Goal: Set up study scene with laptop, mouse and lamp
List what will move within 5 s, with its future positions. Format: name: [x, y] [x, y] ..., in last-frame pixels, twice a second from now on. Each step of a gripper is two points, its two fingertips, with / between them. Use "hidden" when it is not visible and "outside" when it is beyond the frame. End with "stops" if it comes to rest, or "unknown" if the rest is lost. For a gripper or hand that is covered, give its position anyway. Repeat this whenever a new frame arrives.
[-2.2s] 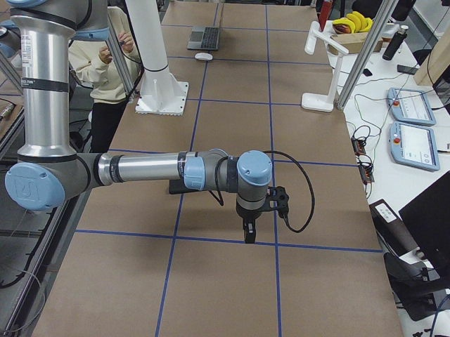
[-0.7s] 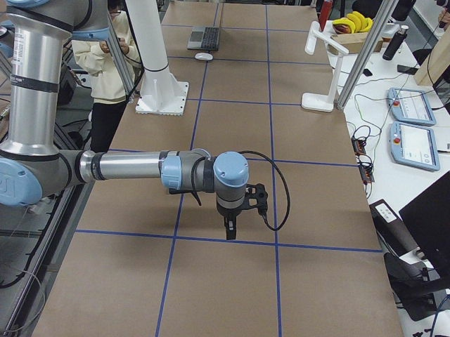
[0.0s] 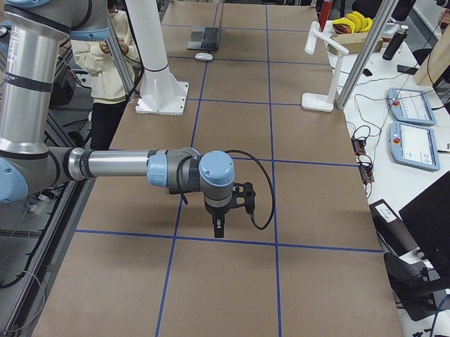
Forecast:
grey laptop: [207, 34] [207, 34] [207, 34] [207, 34] [207, 34] [207, 34] [207, 34] [207, 34] [207, 34] [212, 34] [218, 34]
robot's left gripper: [218, 1]/[227, 1] [218, 2]/[229, 2] [218, 6]/[229, 6] [219, 8]/[230, 9] [219, 14]/[230, 16] [219, 16]/[230, 19] [218, 16]/[229, 19] [218, 16]/[229, 19] [222, 20]/[224, 20] stops
robot's right gripper: [218, 208]/[219, 233] [212, 207]/[214, 232] [208, 204]/[209, 230] [208, 204]/[209, 229] [207, 204]/[209, 229] [207, 204]/[209, 229] [207, 204]/[209, 230] [207, 204]/[209, 230] [207, 205]/[209, 230] [206, 205]/[208, 231] [203, 207]/[205, 232]

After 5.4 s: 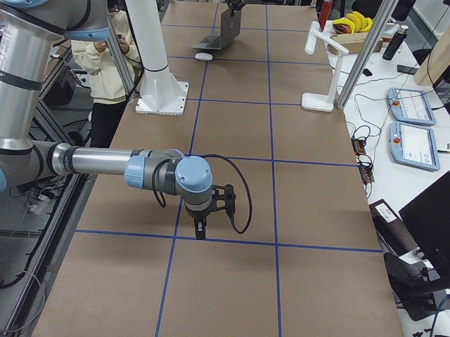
grey laptop: [222, 34] [233, 35] [244, 39] [254, 47] [263, 55] [269, 68] [274, 81] [277, 89] [277, 92] stops
robot's left gripper: [231, 19]/[232, 19] [241, 18]/[242, 18] [256, 17]/[257, 17] [271, 20]/[272, 20] [283, 29]/[284, 29] [286, 43]/[287, 43] [289, 58]/[290, 58] [292, 71]/[293, 70] [289, 77]/[290, 76] [283, 76]/[291, 74] [277, 59]/[292, 53]
robot's right gripper: [201, 208]/[202, 234] [198, 211]/[198, 237] [196, 215]/[196, 241] [196, 217]/[196, 243] [195, 219]/[194, 245] [194, 220]/[193, 246] stops

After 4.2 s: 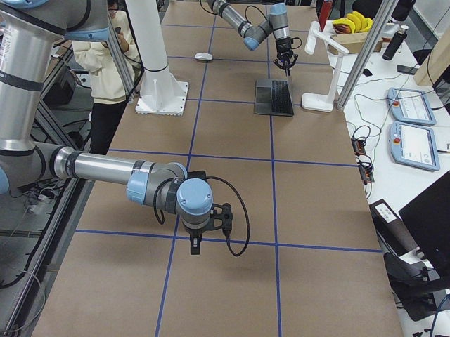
robot's left gripper: [288, 77]/[289, 77] [279, 70]/[291, 67] [276, 51]/[291, 45] [272, 31]/[284, 26] [270, 23]/[279, 18] [267, 20]/[275, 16] [265, 17]/[272, 12] [263, 15]/[269, 11] stops
robot's right gripper: [197, 221]/[196, 247] [196, 222]/[195, 248] [198, 222]/[197, 248] [199, 214]/[195, 239] [196, 204]/[193, 227] [193, 191]/[193, 212] [189, 183]/[191, 202] [190, 177]/[192, 196] [191, 175]/[193, 193] [191, 181]/[191, 187] [194, 183]/[194, 183]

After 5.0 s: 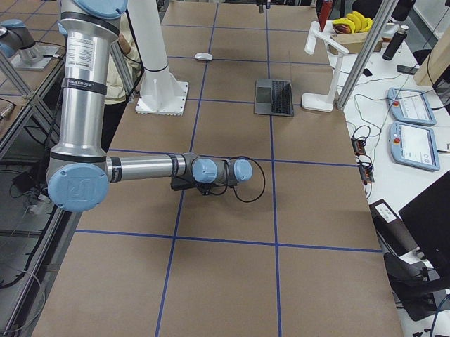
black mouse pad: [191, 179] [215, 172] [240, 165] [258, 153] [262, 131] [262, 118] [261, 117] [259, 128] stops
robot's left gripper: [262, 15]/[268, 11] [262, 15]/[267, 12] [263, 14]/[266, 14] [263, 13]/[264, 15] [261, 12]/[262, 14] [259, 10]/[259, 13] [259, 9]/[259, 12] [258, 10]/[258, 13] [257, 10]/[259, 13] [254, 15]/[257, 17] [243, 26]/[246, 28]
robot's right gripper: [194, 183]/[194, 183] [217, 177]/[217, 177] [241, 166]/[241, 166] [262, 146]/[262, 146] [264, 121]/[264, 121] [260, 107]/[260, 107] [261, 104]/[261, 104] [262, 99]/[260, 108] [262, 100]/[260, 112] [256, 119]/[256, 132] [253, 145]/[257, 159]

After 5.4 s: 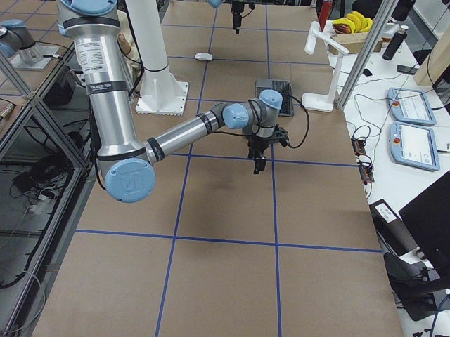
white mouse: [204, 56] [204, 56] [204, 56] [204, 56] [204, 56] [204, 56] [204, 56] [204, 56] [204, 56] [207, 56] [214, 60]
robot's left gripper: [235, 32]/[237, 36] [225, 39]/[226, 45] [217, 47]/[216, 55] [211, 51]/[208, 59] [208, 51]/[204, 60] [206, 53]/[203, 61] [204, 53]/[201, 62] [203, 55]/[201, 62] [204, 55]/[202, 61] [205, 55]/[203, 61] [214, 59]/[212, 63]
robot's right gripper: [250, 160]/[256, 174] [246, 169]/[254, 185] [244, 177]/[252, 193] [243, 178]/[252, 195] [243, 178]/[252, 195] [244, 178]/[252, 194] [244, 178]/[252, 194] [245, 178]/[253, 194] [245, 178]/[253, 194] [245, 178]/[253, 194] [245, 184]/[254, 202]

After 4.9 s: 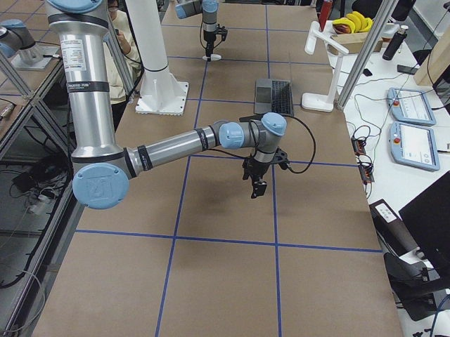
white mouse: [212, 58] [221, 67] [230, 76] [238, 86] [244, 98] [250, 110] [252, 116] [252, 118] stops
robot's left gripper: [212, 58]/[210, 63] [219, 63]/[218, 66] [228, 75]/[227, 79] [238, 87]/[238, 92] [249, 100]/[250, 105] [252, 112]/[253, 118] [249, 116]/[250, 123] [246, 109]/[247, 118] [240, 80]/[239, 89] [246, 55]/[245, 64] [261, 28]/[259, 37]
robot's right gripper: [245, 181]/[253, 198] [246, 195]/[255, 214] [246, 204]/[253, 225] [253, 207]/[258, 228] [255, 213]/[261, 234] [253, 216]/[260, 238] [250, 220]/[256, 242] [252, 220]/[258, 242] [253, 221]/[258, 243] [254, 222]/[258, 245] [250, 227]/[252, 252]

